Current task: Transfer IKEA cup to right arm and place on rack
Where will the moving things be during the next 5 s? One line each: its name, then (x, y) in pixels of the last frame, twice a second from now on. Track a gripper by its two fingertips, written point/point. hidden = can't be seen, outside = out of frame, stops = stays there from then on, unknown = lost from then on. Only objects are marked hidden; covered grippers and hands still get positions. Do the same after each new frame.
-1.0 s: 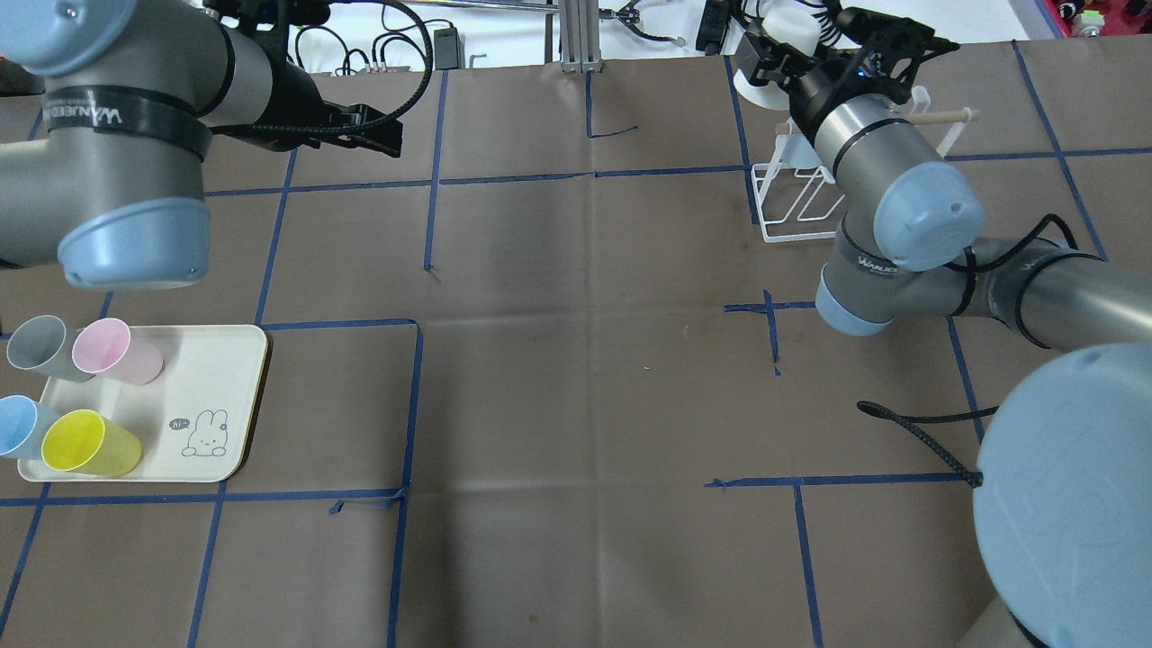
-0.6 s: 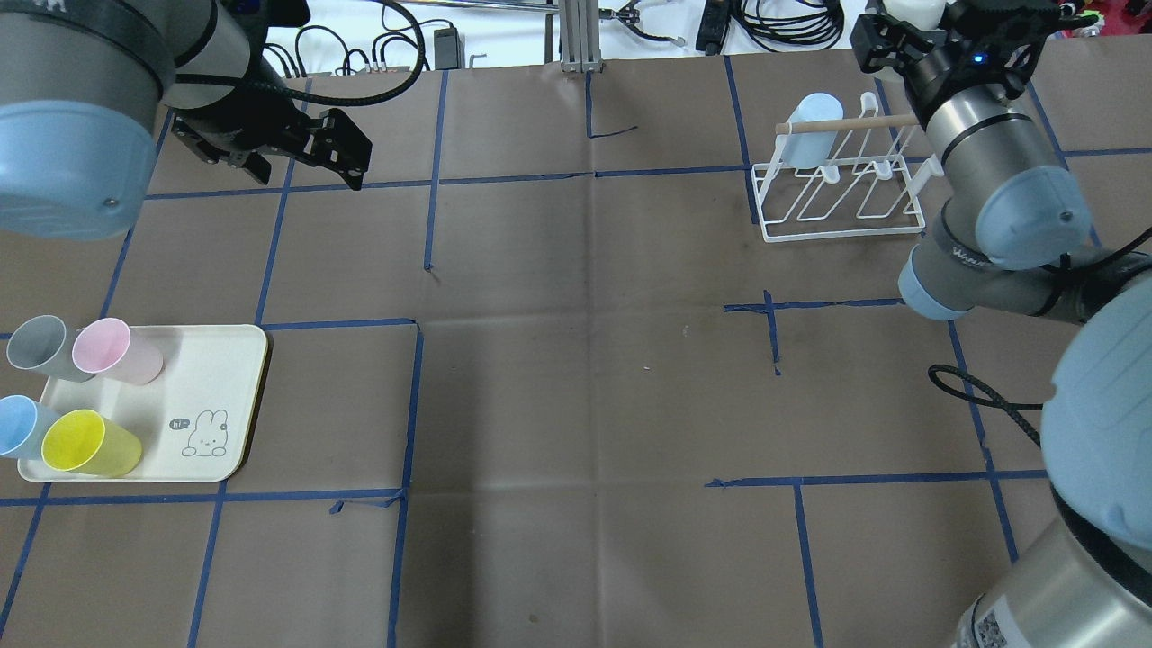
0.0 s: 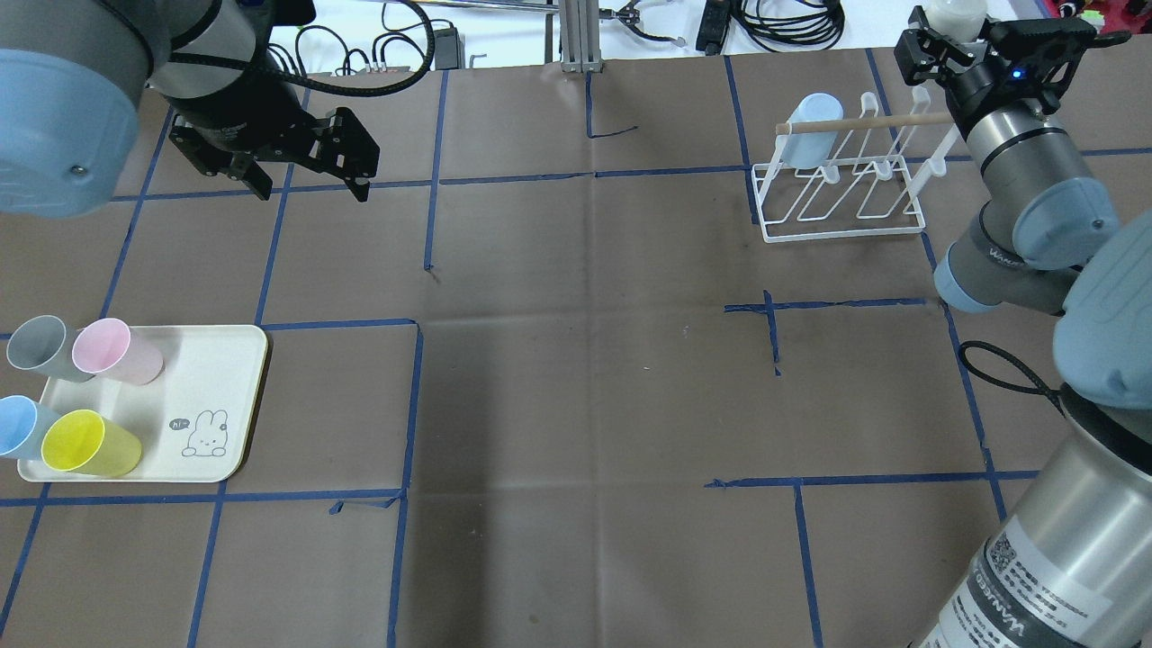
white cup: (956, 22) (950, 33) (944, 44) (937, 60) (922, 96) (909, 125) (911, 119) (911, 119) (911, 119) (911, 119) hidden
robot's right gripper: (918, 9)/(970, 7) (918, 19)/(967, 15) (905, 38)/(952, 35) (907, 46)/(953, 44) (902, 51)/(961, 48) (904, 47)/(968, 44) (910, 40)/(975, 40) (914, 53)/(980, 56) (892, 126)/(960, 138) (863, 191)/(942, 205) (854, 223)/(942, 238)

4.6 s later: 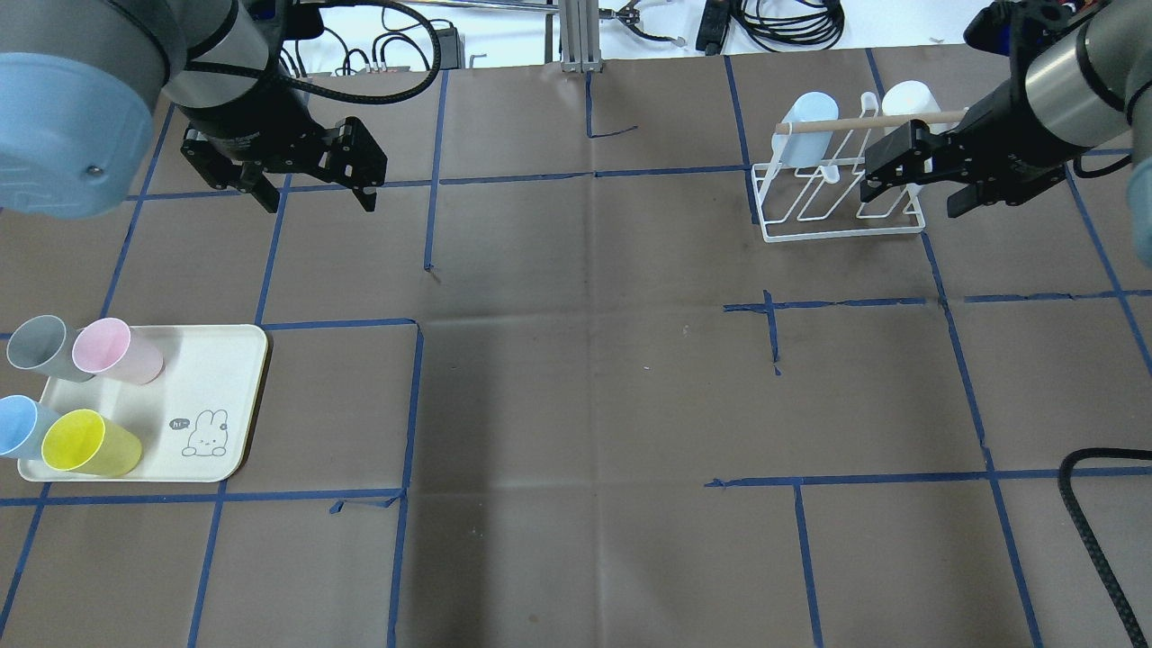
robot's right gripper: (865, 195)/(945, 210) (847, 227)/(936, 241) (752, 213)/(843, 208) (716, 231)/(805, 228) (735, 258)/(829, 256) (752, 262)/(847, 263) (759, 280)/(855, 280) stops

